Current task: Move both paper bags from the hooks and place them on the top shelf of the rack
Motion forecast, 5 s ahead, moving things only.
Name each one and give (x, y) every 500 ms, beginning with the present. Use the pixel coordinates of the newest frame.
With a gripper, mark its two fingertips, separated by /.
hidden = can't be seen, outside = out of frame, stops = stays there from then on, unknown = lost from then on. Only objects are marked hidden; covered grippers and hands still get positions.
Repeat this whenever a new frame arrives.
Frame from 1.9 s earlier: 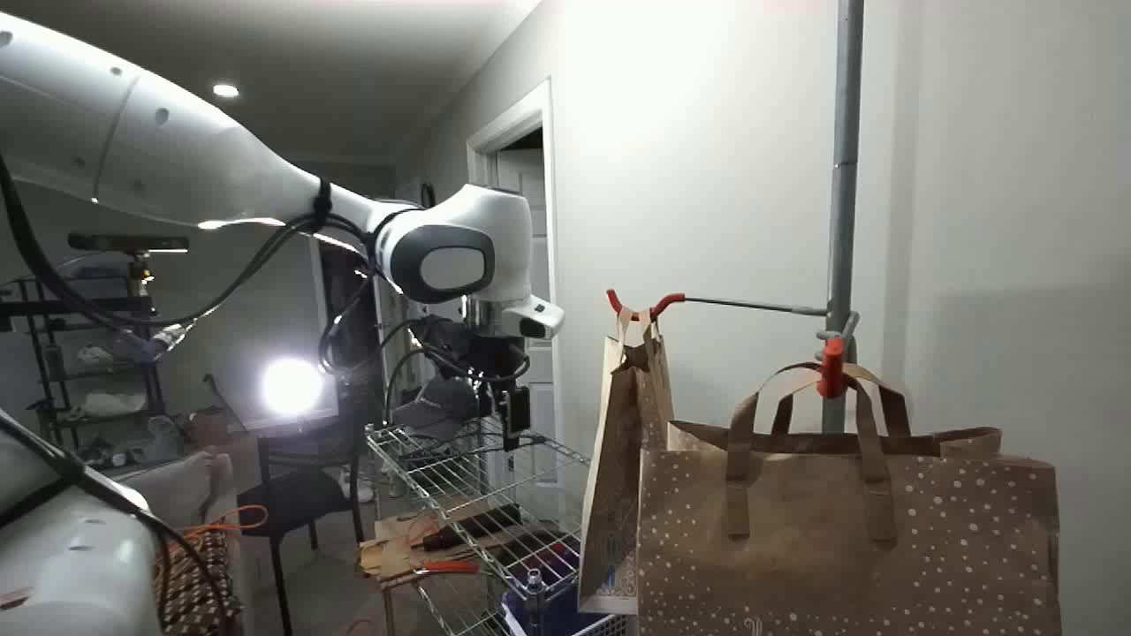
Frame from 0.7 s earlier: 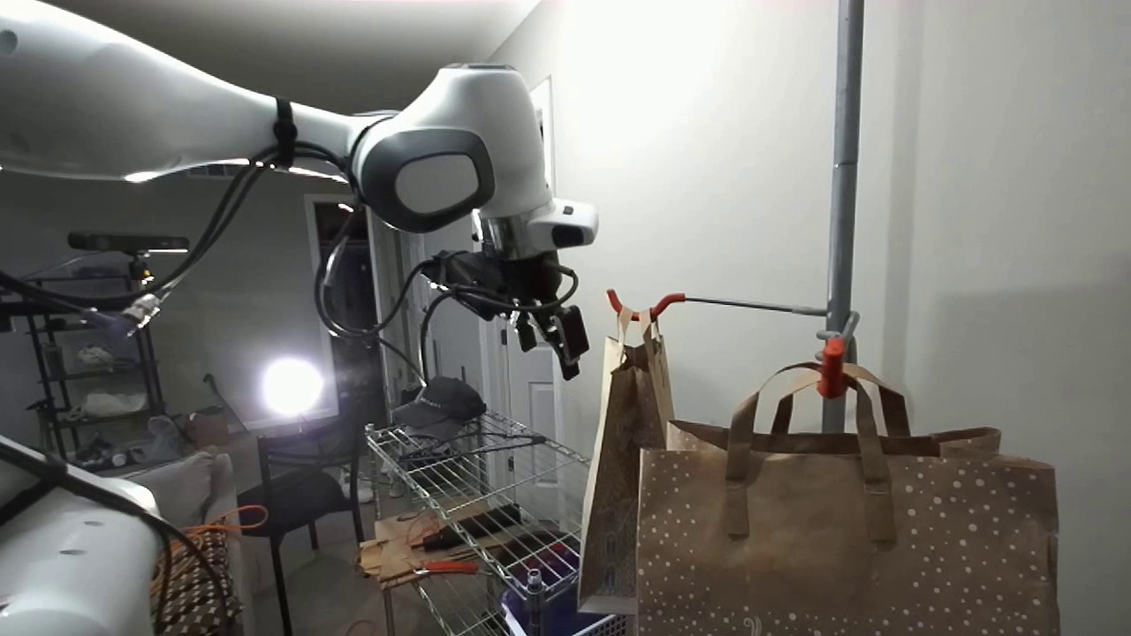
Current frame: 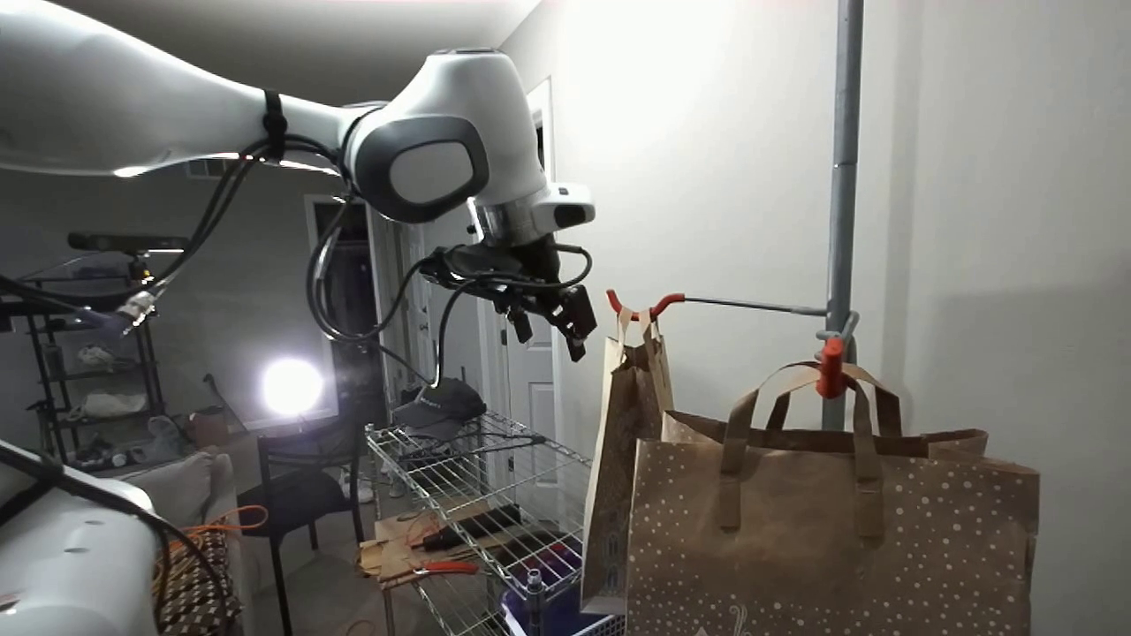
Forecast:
brown paper bag with building print: (631, 470) (631, 470) (631, 470) (631, 470) (631, 470) (631, 470) (634, 470) (649, 464) (653, 456) (629, 433) (585, 412)
gripper: (576, 358)/(529, 341) (616, 326)/(564, 322) (634, 341)/(579, 342) (644, 313)/(588, 327) (657, 308)/(602, 324) (665, 322)/(611, 337) (664, 332)/(624, 343) (656, 329)/(642, 332) (646, 325)/(643, 326) (626, 288)/(623, 288) (596, 283)/(593, 284)

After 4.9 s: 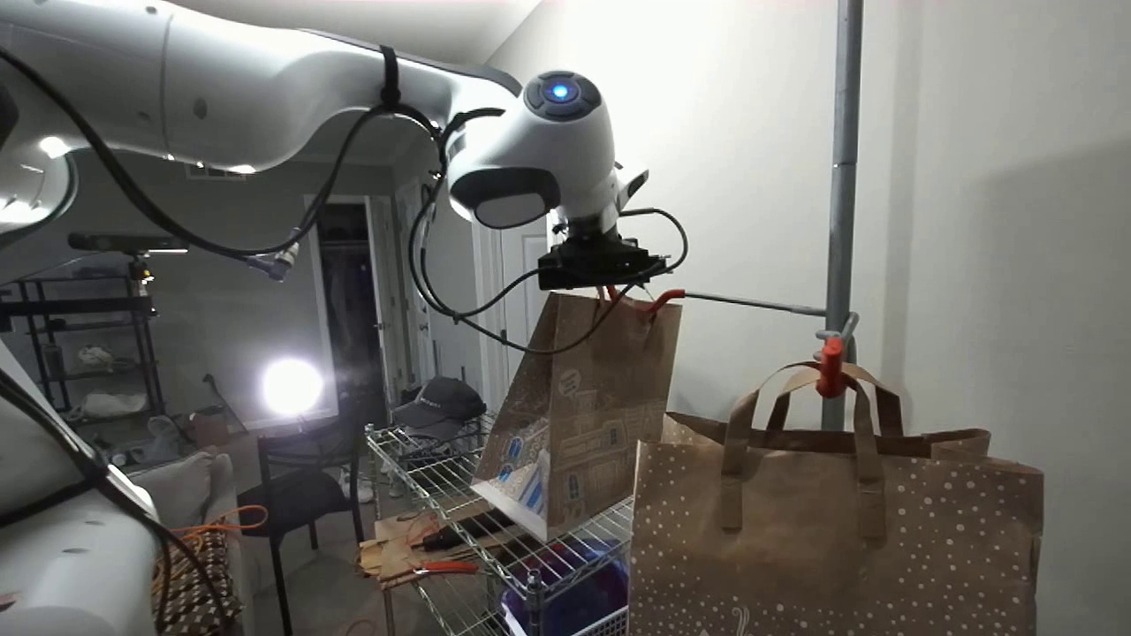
brown paper bag with building print: (583, 410) (595, 422) (584, 420) (566, 438) (568, 432) (581, 413) (570, 397) (530, 384) (522, 388) (514, 392) (511, 390)
gripper: (600, 282)/(597, 282) (588, 292)/(585, 292) (586, 283)/(584, 283) (558, 321)/(555, 321) (562, 322)/(559, 322) (573, 281)/(571, 281) (571, 300)/(569, 300) (512, 282)/(511, 282) (505, 288)/(503, 288) (494, 299)/(493, 299) (517, 318)/(516, 317)

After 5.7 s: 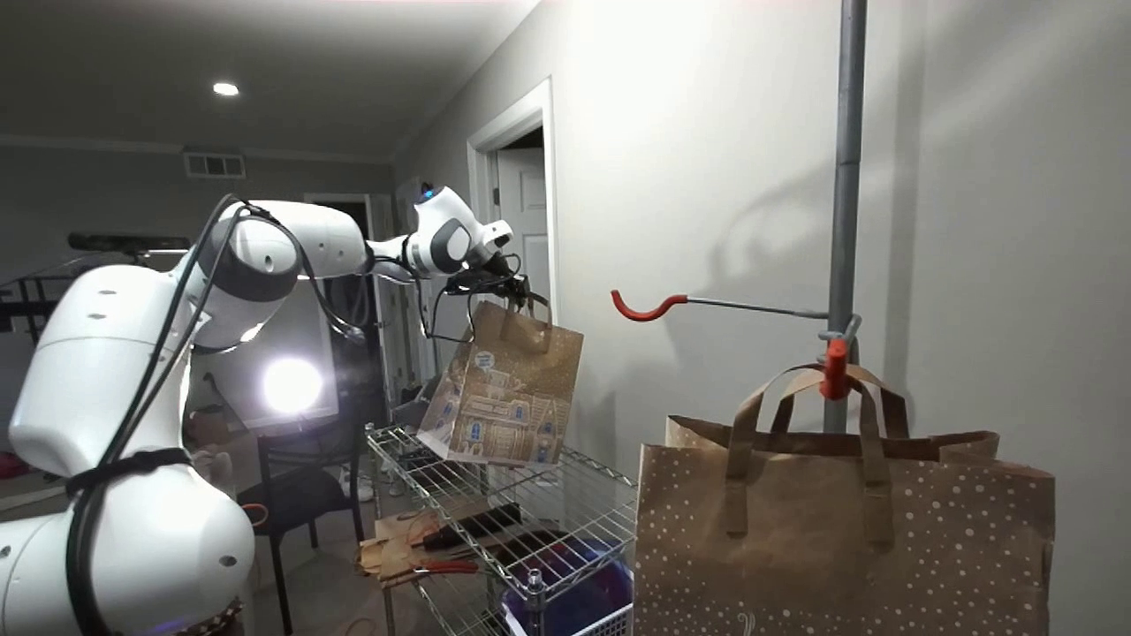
brown paper bag with building print: (507, 387) (539, 368) (532, 378) (527, 398) (530, 415) stops
gripper: (523, 303)/(522, 303) (528, 284)/(527, 284) (530, 293)/(528, 294) (535, 299)/(526, 302) (538, 290)/(516, 298) (543, 258)/(517, 270) (571, 240)/(544, 253) (567, 277)/(538, 284) (540, 317)/(506, 313) (559, 389)/(529, 374) (629, 391)/(602, 371)

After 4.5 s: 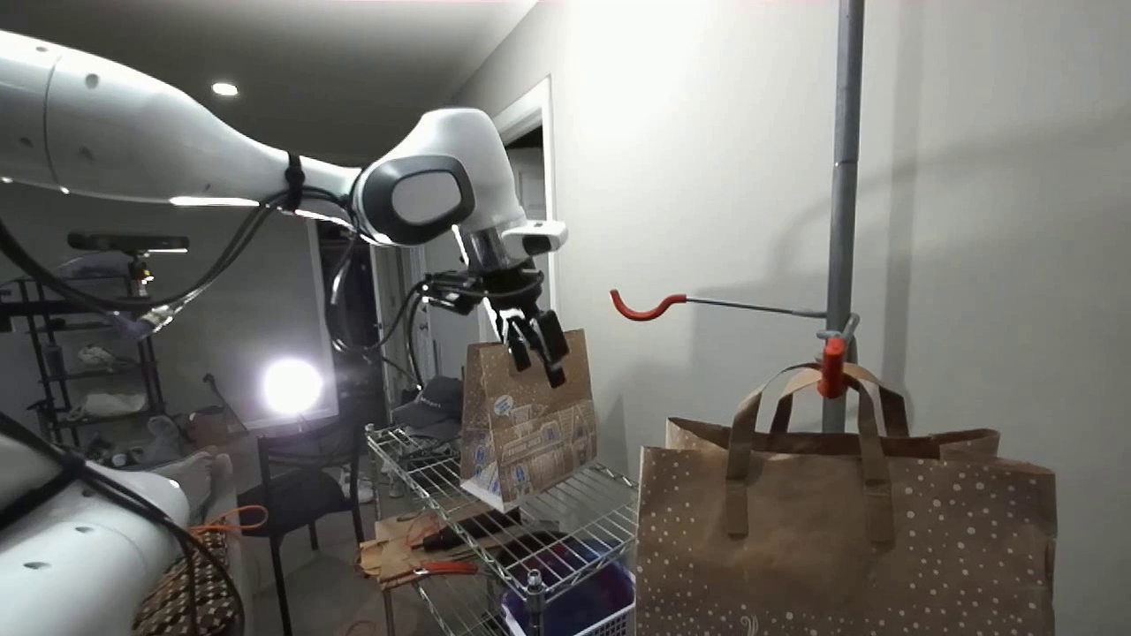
gripper: (557, 384)/(526, 370) (623, 392)/(597, 372) (681, 408)/(665, 384) (700, 407)/(700, 384) (723, 403)/(724, 383) (786, 409)/(779, 387) (792, 383)/(797, 357) (771, 396)/(784, 371) (755, 413)/(779, 389) (757, 417)/(784, 394) (782, 414)/(798, 400)

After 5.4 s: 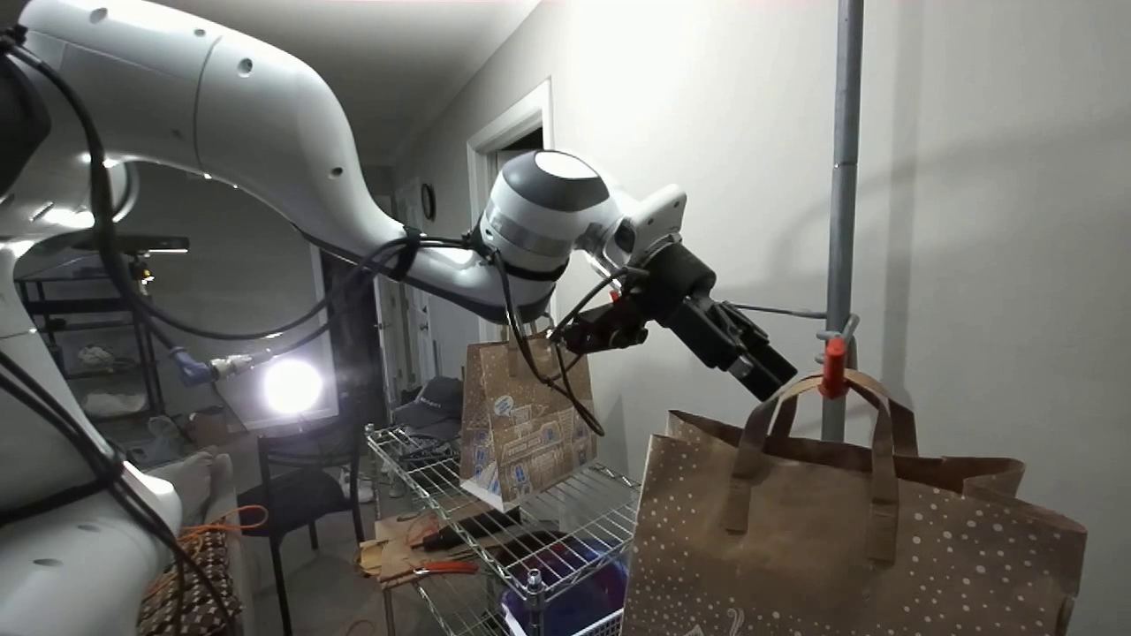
brown paper bag with white dots: (843, 594) (863, 599) (883, 604) (881, 603) (875, 603) (880, 601) (899, 570) (855, 549) (848, 542) (741, 522) (643, 492)
gripper: (774, 391)/(791, 377) (790, 394)/(801, 379) (812, 410)/(817, 396) (811, 394)/(817, 380) (823, 400)/(825, 389) (829, 399)/(830, 395) (822, 366)/(822, 365) (812, 337)/(812, 336) (776, 319)/(777, 319) (712, 335)/(713, 335) (640, 296)/(641, 296)

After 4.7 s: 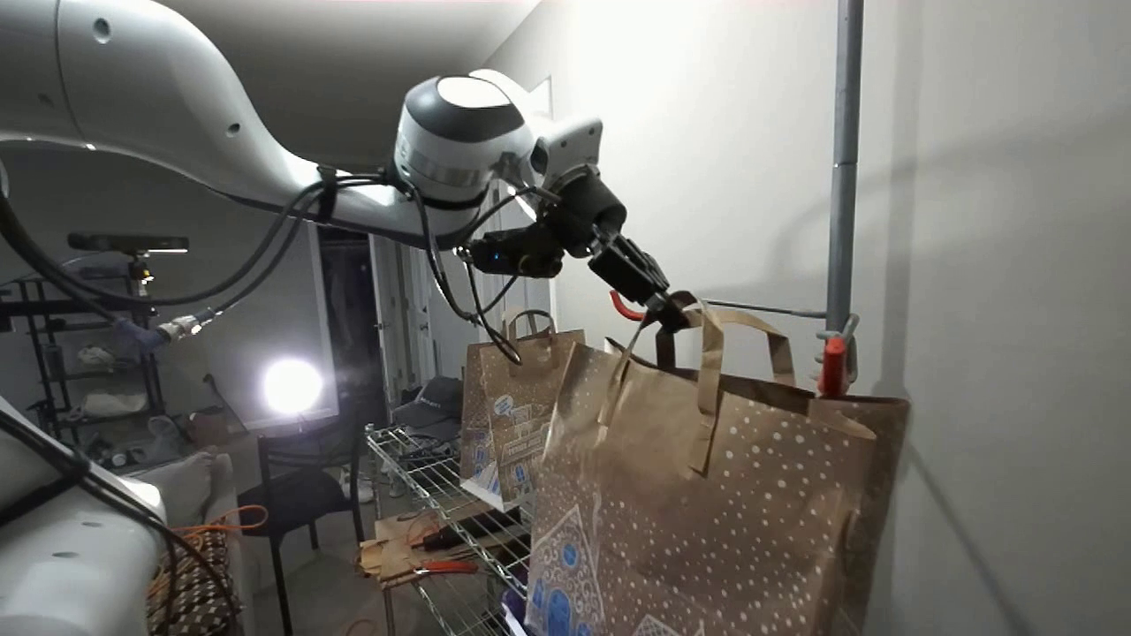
brown paper bag with white dots: (705, 516) (616, 482) (585, 475) (535, 449) (533, 422) (533, 413) (558, 414) (573, 428) (583, 450) stops
gripper: (682, 325)/(683, 325) (626, 293)/(627, 293) (589, 309)/(588, 309) (554, 309)/(554, 309) (537, 293)/(536, 293) (528, 296)/(528, 296) (547, 292)/(546, 293) (572, 291)/(557, 295) (586, 277)/(553, 287) (584, 264)/(547, 277) (565, 255)/(527, 267)

